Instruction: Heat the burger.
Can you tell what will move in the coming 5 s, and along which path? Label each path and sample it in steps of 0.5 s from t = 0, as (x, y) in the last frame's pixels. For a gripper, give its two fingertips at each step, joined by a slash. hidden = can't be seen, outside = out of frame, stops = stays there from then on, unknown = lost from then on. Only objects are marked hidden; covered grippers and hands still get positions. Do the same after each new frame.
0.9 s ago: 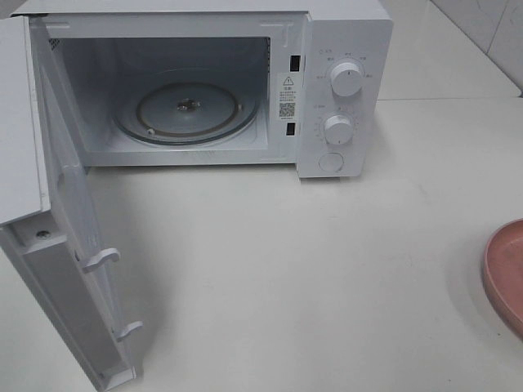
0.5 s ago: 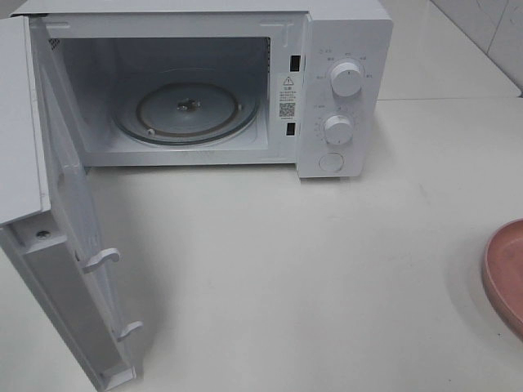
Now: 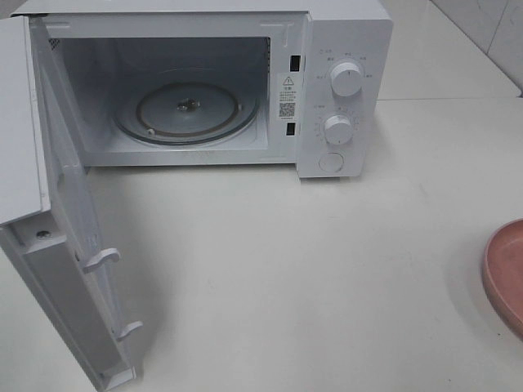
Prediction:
white microwave door: (62, 194) (62, 194) (62, 194) (62, 194) (62, 194) (62, 194) (109, 158) (168, 112) (167, 107) (167, 107) (166, 102)
black robot gripper: outside outside outside outside outside outside outside (123, 122)/(126, 131) (166, 106)/(169, 114) (214, 82)/(218, 89) (247, 71)/(251, 79)

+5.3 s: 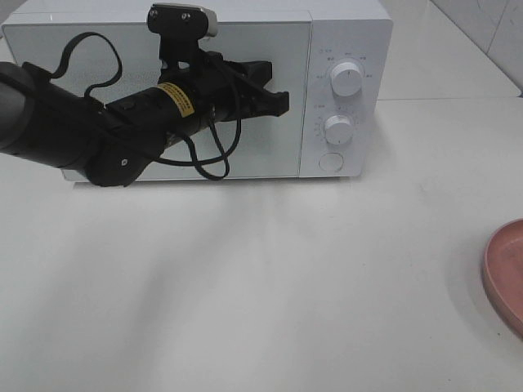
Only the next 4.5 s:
black robot gripper: (267, 65)/(270, 73) (269, 87)/(274, 93) (340, 185)/(345, 190) (234, 193)/(239, 195) (128, 202)/(134, 201) outside outside outside outside outside

